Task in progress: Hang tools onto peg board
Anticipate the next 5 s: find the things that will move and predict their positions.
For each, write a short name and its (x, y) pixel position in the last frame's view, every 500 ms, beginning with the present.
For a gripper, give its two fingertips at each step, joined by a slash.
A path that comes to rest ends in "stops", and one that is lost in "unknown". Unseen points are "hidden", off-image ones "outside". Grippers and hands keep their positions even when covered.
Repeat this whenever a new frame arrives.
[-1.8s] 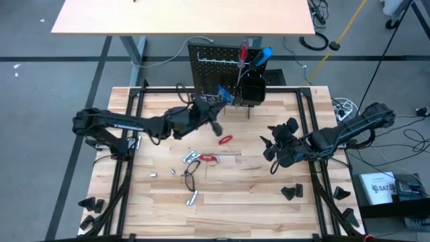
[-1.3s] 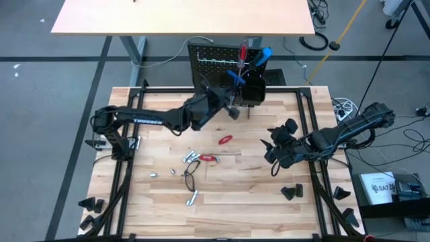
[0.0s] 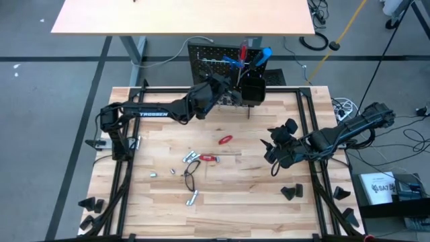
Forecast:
robot's left gripper: (232, 72)/(232, 72) (230, 70)/(230, 70) (231, 72)/(231, 72) (231, 73)/(236, 76) (225, 78)/(233, 85) (215, 103)/(220, 112) (207, 143)/(208, 153) (216, 147)/(216, 156) (216, 136)/(216, 145) (215, 138)/(212, 148) (215, 142)/(212, 152)
robot's right gripper: (261, 139)/(267, 130) (261, 139)/(267, 130) (260, 139)/(267, 130) (260, 141)/(267, 132) (260, 141)/(267, 131) (255, 143)/(261, 134) (239, 155)/(244, 145) (229, 148)/(236, 141) (228, 151)/(235, 145) (230, 149)/(231, 149) (228, 146)/(228, 146)

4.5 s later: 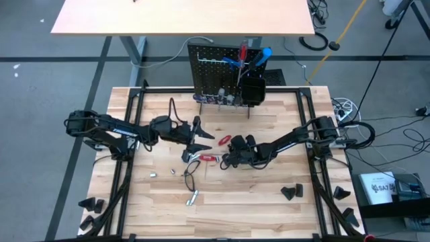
red T-handle hex key: (228, 145) (228, 148) (224, 134) (221, 134) (217, 134) (215, 136) (213, 137) (213, 139) (216, 141) (218, 143) (218, 144)
robot's left gripper: (215, 138)/(212, 148) (215, 142)/(212, 152) (214, 145)/(211, 155) (215, 141)/(212, 151) (222, 142)/(219, 151) (226, 146)/(222, 155) (225, 150)/(224, 150) (225, 148)/(225, 148) (226, 151)/(226, 151) stops
robot's right gripper: (230, 149)/(231, 149) (228, 146)/(228, 146) (226, 136)/(226, 136) (223, 132)/(223, 132) (218, 135)/(218, 135) (215, 138)/(215, 138) (214, 140)/(214, 140) (217, 147)/(219, 141) (219, 150)/(223, 143) (220, 149)/(221, 147) (220, 150)/(220, 150)

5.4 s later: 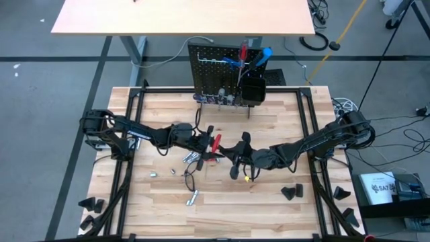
red T-handle hex key: (218, 145) (218, 146) (218, 149) (218, 148) (216, 147) (218, 127) (221, 106) (223, 86) (224, 75) (222, 72) (221, 70)
robot's left gripper: (226, 151)/(225, 157) (220, 147)/(218, 156) (216, 141)/(213, 151) (216, 140)/(213, 151) (221, 148)/(218, 157) (220, 152)/(219, 152) (222, 121)/(222, 122) (228, 78)/(228, 78) (227, 72)/(227, 72) (225, 69)/(225, 69) (223, 65)/(223, 65)
robot's right gripper: (220, 150)/(220, 150) (220, 151)/(220, 151) (219, 153)/(219, 153) (218, 152)/(218, 152) (216, 150)/(216, 150) (216, 151)/(216, 150) (237, 145)/(240, 139) (253, 134)/(256, 129) stops

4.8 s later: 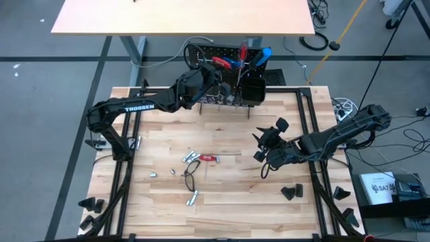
robot's left gripper: (223, 66)/(223, 66) (223, 66)/(223, 66) (223, 67)/(224, 67) (219, 68)/(227, 73) (214, 80)/(223, 87) (199, 108)/(206, 118) (195, 160)/(195, 171) (190, 156)/(188, 168) (186, 154)/(182, 166) (183, 161)/(179, 173) (184, 161)/(179, 173)
robot's right gripper: (253, 133)/(257, 128) (252, 134)/(256, 129) (252, 134)/(255, 129) (252, 135)/(255, 130) (251, 135)/(255, 130) (250, 138)/(253, 132) (225, 154)/(227, 148) (209, 162)/(212, 158) (202, 164)/(206, 161) (203, 165)/(208, 163) (207, 168)/(210, 166)

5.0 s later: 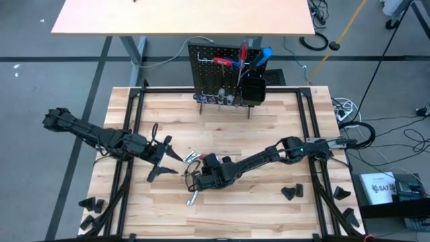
red T-handle hex key: (208, 164) (213, 162) (216, 147) (232, 140) (229, 140) (227, 140) (226, 140) (223, 129) (218, 112) (214, 85) (212, 74)
robot's left gripper: (184, 161)/(179, 173) (184, 159)/(180, 171) (190, 156)/(186, 169) (211, 159)/(208, 171) (227, 156)/(223, 168) (235, 146)/(232, 158) (235, 149)/(234, 153) (235, 147)/(235, 147) (224, 117)/(225, 117) (218, 84)/(218, 84) (214, 76)/(214, 76)
robot's right gripper: (207, 168)/(210, 166) (215, 161)/(215, 161) (218, 147)/(218, 147) (233, 142)/(233, 142) (229, 144)/(229, 144) (228, 142)/(228, 142) (228, 142)/(228, 142) (227, 142)/(228, 139) (239, 140)/(246, 130) stops

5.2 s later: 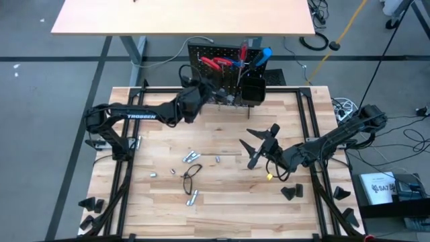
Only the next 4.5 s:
robot's left gripper: (212, 74)/(212, 74) (214, 72)/(214, 72) (216, 70)/(216, 70) (213, 71)/(213, 71) (214, 75)/(217, 77) (210, 81)/(219, 87) (201, 108)/(208, 118) (183, 142)/(187, 153) (186, 164)/(185, 175) (188, 163)/(187, 174)
robot's right gripper: (240, 139)/(247, 130) (240, 138)/(247, 129) (240, 138)/(247, 129) (240, 139)/(247, 130) (240, 139)/(247, 130) (240, 139)/(247, 130) (240, 138)/(247, 129) (232, 152)/(236, 142) (216, 161)/(220, 153) (215, 161)/(222, 155)

